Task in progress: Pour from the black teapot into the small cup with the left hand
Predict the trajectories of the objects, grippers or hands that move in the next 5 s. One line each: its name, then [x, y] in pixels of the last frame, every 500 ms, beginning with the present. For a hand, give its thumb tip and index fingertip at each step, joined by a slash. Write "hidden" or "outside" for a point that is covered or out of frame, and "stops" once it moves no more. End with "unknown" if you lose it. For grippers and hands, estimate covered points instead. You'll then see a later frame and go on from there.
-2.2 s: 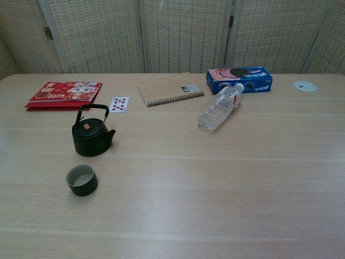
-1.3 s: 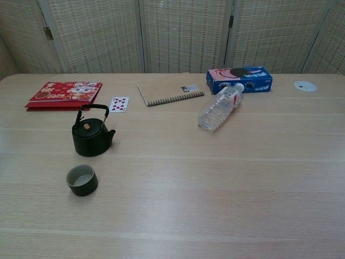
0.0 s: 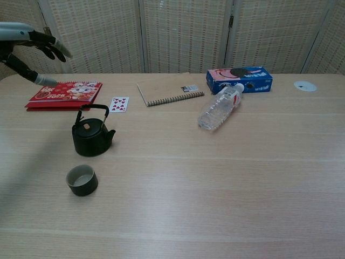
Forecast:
black teapot: [92, 134] [92, 134] [92, 134] [93, 135] [92, 136] [91, 137] [90, 140] [91, 139] [96, 133] [101, 125] [101, 124]
left robot hand: [57, 84]/[72, 57] [86, 91]/[89, 77] [103, 106]/[97, 101] [113, 109]/[100, 111] [115, 111]/[104, 110] [101, 110]/[99, 103] [79, 129]/[95, 100] [69, 146]/[103, 104] [76, 140]/[107, 101] [78, 132]/[104, 96] [66, 133]/[89, 103]

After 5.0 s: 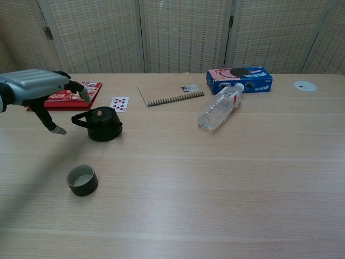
black teapot: [101, 124] [101, 124] [101, 124] [101, 125] [101, 126] [101, 127] [97, 129] [93, 130] [89, 132] [85, 132] [80, 123]
left robot hand: [66, 133]/[89, 103] [68, 146]/[92, 119] [73, 149]/[95, 121] [75, 152]/[94, 124] [75, 156]/[90, 133] [75, 159]/[82, 142] [73, 159]/[68, 140] [74, 155]/[61, 131] [86, 143]/[65, 121] [98, 128]/[69, 111] [98, 110]/[66, 100]

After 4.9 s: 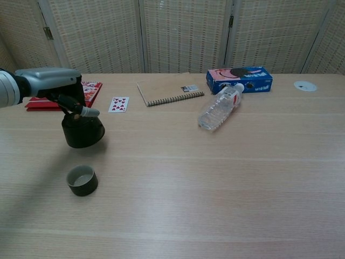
black teapot: [82, 125] [72, 117] [63, 116] [58, 116] [51, 121] [46, 130] [46, 140] [48, 145] [49, 145] [45, 141] [38, 139]
left robot hand: [99, 113]/[68, 103] [90, 100]/[58, 92] [78, 100]/[50, 90] [72, 100]/[44, 90] [65, 107]/[36, 97] [61, 117]/[31, 107] [60, 129]/[29, 119] [63, 137]/[32, 127] [65, 140]/[34, 129] [63, 138]/[32, 128] [57, 138]/[26, 129]

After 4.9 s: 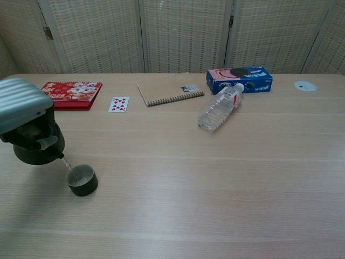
black teapot: [38, 140] [36, 137] [38, 137] [38, 137] [42, 138] [50, 138] [57, 132] [68, 124] [74, 121] [72, 124] [70, 127]
left robot hand: [57, 138]/[26, 128] [55, 139]/[25, 129] [57, 138]/[26, 128] [58, 138]/[27, 128] [61, 138]/[30, 128] [66, 133]/[34, 124] [69, 119]/[36, 113] [81, 94]/[48, 97] [88, 84]/[52, 96] [90, 93]/[52, 103] [88, 95]/[55, 109]

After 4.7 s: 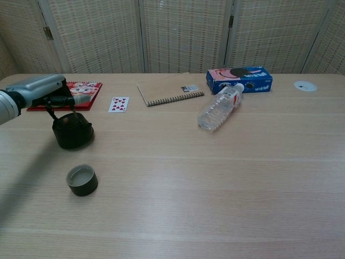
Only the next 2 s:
left robot hand: [91, 98]/[53, 106] [87, 93]/[56, 112] [84, 92]/[75, 108] [72, 75]/[67, 78] outside

